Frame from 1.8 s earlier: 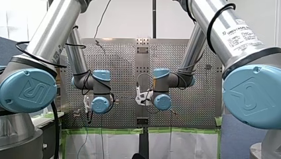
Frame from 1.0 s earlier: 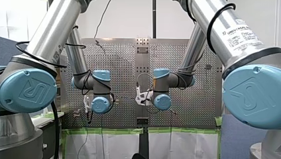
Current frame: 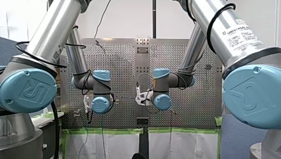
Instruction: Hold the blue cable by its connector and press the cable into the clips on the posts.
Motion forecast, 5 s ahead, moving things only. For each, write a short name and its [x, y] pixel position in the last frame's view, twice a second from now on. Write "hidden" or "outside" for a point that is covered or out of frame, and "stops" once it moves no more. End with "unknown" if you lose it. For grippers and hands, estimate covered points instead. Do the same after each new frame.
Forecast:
blue cable: [102, 125] [102, 125] [102, 125] [102, 125] [102, 125] [102, 125] [102, 125] [101, 125] [99, 124] [99, 121] [99, 116]
robot's left gripper: [111, 97] [111, 97] [111, 97] [111, 97] [111, 97] [111, 97] [111, 96] [111, 96] [110, 93] [111, 93] [109, 82]
robot's right gripper: [150, 94] [150, 94] [150, 94] [150, 94] [150, 94] [150, 94] [150, 94] [149, 95] [141, 101] [141, 97] [138, 82]

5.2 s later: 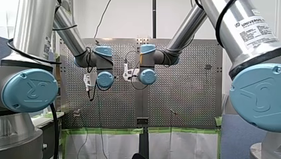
blue cable: [100, 112] [101, 104] [98, 100] [96, 98] [94, 95] [92, 93] [92, 92] [92, 91] [92, 92] [90, 94] [89, 93]
robot's left gripper: [108, 76] [105, 63] [101, 61] [96, 57] [92, 52] [89, 45] [89, 43] [89, 42] [89, 43] [86, 44] [88, 45]
robot's right gripper: [137, 74] [138, 58] [136, 45] [132, 50] [128, 48] [125, 42] [125, 39] [127, 39] [130, 40] [130, 40] [133, 41]

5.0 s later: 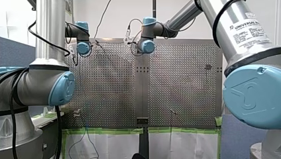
blue cable: [89, 93] [90, 93] [92, 92] [94, 92] [94, 92] [94, 92] [93, 92] [92, 92] [93, 91] [97, 92] [101, 91]
robot's left gripper: [88, 45] [87, 46] [89, 45] [89, 46] [87, 47] [88, 49] [87, 48] [86, 51] [87, 46] [92, 47] [92, 44]

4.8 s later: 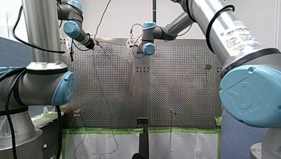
robot's left gripper: [92, 45] [92, 43] [93, 41] [94, 40] [99, 40] [102, 38] [103, 41] [105, 44] [105, 43] [105, 43] [106, 46]

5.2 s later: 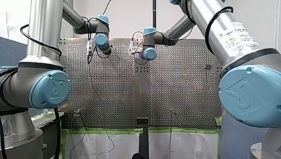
blue cable: [99, 94] [100, 97] [99, 99] [97, 100] [95, 101] [97, 100] [99, 97] [102, 94] [104, 93] [106, 93] [107, 92]
robot's left gripper: [108, 51] [111, 65] [114, 81] [120, 91] [124, 99] [129, 105] [139, 111] [146, 118] [148, 125] [149, 130] [155, 125]
robot's right gripper: [138, 53] [138, 61] [142, 74] [147, 96] [156, 117] [167, 132] [172, 129] [180, 127] [183, 119] [184, 118] [185, 118]

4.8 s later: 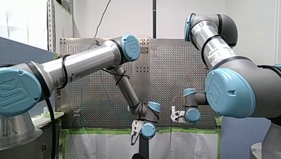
blue cable: [107, 93] [107, 92] [108, 92] [109, 91] [110, 90] [111, 90] stops
robot's left gripper: [153, 127] [159, 123] [160, 121] [160, 118] [162, 120] [164, 117] [164, 116] [163, 114] [162, 113] [161, 120] [158, 120]
robot's right gripper: [184, 118] [186, 117] [186, 115] [191, 116] [194, 111] [195, 109] [199, 108] [201, 107] [200, 109] stops

